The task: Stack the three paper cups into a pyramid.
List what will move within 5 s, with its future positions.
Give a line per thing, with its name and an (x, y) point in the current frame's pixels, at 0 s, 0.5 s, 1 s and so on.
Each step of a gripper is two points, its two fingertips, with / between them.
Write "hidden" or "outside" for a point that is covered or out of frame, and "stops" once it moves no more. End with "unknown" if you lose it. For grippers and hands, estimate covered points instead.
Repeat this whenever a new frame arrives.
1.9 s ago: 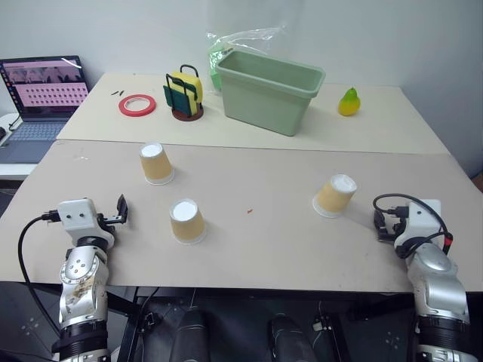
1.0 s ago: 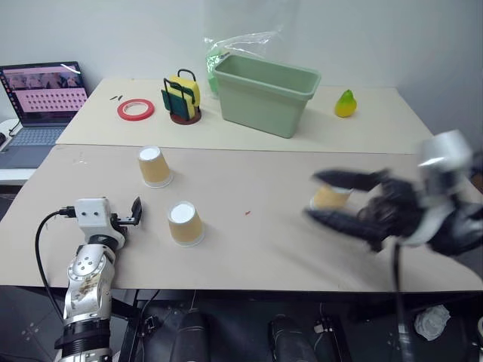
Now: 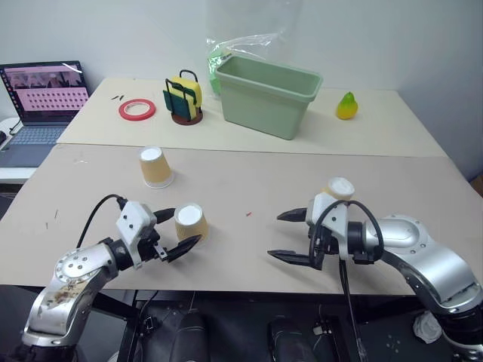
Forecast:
tan paper cup: (191, 225) (192, 225) (193, 225) (195, 225) (242, 206) (280, 197) (276, 207) stops
tan paper cup: (156, 166) (156, 166) (156, 166) (156, 166) (156, 166) (156, 166) (156, 166) (156, 166) (156, 166) (163, 164) (168, 162)
left gripper: (202, 235)/(177, 209) (205, 232)/(181, 208) (209, 228)/(186, 206) (212, 224)/(190, 204) (260, 206)/(239, 186) (298, 198)/(278, 177) (292, 216)/(274, 188) (260, 191)/(240, 164) (180, 187)/(149, 182) (176, 168)/(144, 166) (185, 154)/(156, 150)
right gripper: (267, 252)/(276, 218) (268, 249)/(278, 216) (268, 246)/(279, 213) (269, 244)/(281, 211) (274, 238)/(287, 207) (278, 232)/(292, 202) (280, 230)/(294, 201) (291, 228)/(305, 199) (300, 223)/(315, 194) stops

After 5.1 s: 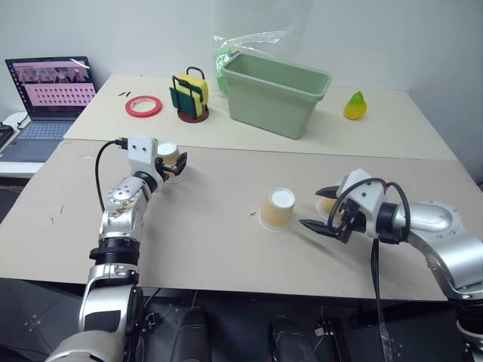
tan paper cup: (275, 209) (275, 209) (277, 210) (283, 215) stops
tan paper cup: (169, 162) (186, 165) (242, 183) (249, 211) stops
tan paper cup: (334, 198) (334, 198) (334, 198) (334, 198) (334, 198) (334, 198) (332, 196) (327, 190) (329, 184) (310, 164) (279, 155)
left gripper: (186, 152)/(158, 147) (197, 154)/(176, 148) (255, 177)/(237, 160) (263, 209)/(248, 187) (258, 213)/(246, 184) (248, 210)/(236, 178) (241, 207)/(229, 173) (241, 206)/(228, 173) (243, 207)/(229, 175) (244, 208)/(230, 176) (244, 212)/(230, 179)
right gripper: (299, 221)/(315, 193) (299, 223)/(316, 195) (301, 224)/(318, 196) (305, 221)/(323, 195) (309, 221)/(327, 195) (329, 219)/(350, 197) (333, 207)/(353, 188) (319, 191)/(338, 175) (320, 184)/(338, 170) (305, 167)/(321, 144) (277, 163)/(289, 128)

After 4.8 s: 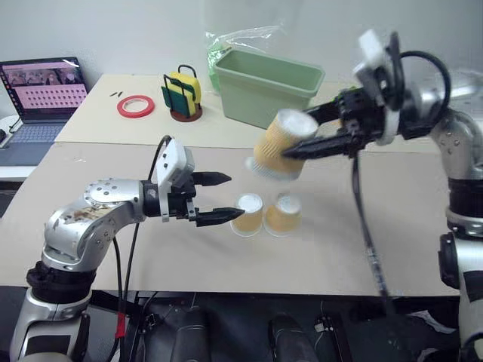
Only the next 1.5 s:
tan paper cup: (284, 145) (273, 170) (270, 184) (270, 187)
left gripper: (245, 211)/(232, 178) (243, 213)/(228, 180) (241, 213)/(227, 180) (201, 197)/(178, 178)
right gripper: (281, 154)/(296, 117) (271, 177)/(280, 145) (270, 179)/(270, 145) (321, 143)/(338, 122)

